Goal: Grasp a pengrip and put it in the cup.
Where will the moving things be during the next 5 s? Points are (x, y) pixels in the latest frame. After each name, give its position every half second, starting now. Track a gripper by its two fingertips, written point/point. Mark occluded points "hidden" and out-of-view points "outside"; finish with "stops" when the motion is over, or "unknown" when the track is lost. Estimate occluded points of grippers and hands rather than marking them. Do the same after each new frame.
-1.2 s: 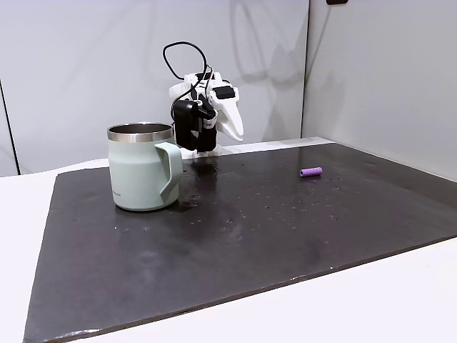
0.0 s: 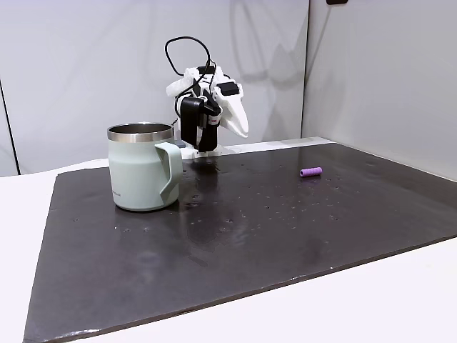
purple pen grip: (311, 172) (311, 172) (311, 172) (311, 172) (311, 172) (311, 169) (312, 162) (314, 155) (297, 132) (268, 99) (233, 73)
white robot gripper: (247, 136)/(244, 136) (263, 113)/(259, 113) (286, 109)/(276, 112) (308, 118)/(292, 121) (320, 144)/(302, 142) (321, 162)/(306, 156) (319, 159)/(308, 154) (317, 156)/(310, 152) (299, 135)/(294, 131) (270, 100)/(266, 98) (234, 74)/(232, 72)

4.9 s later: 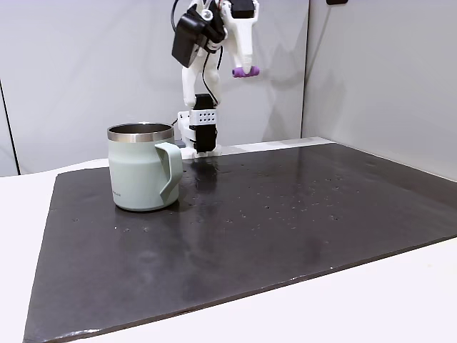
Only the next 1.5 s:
purple pen grip: (246, 72) (184, 75) (151, 83) hidden
white robot gripper: (247, 73)/(244, 71) (183, 76)/(184, 74) (150, 84)/(152, 81) (143, 87)/(147, 77)

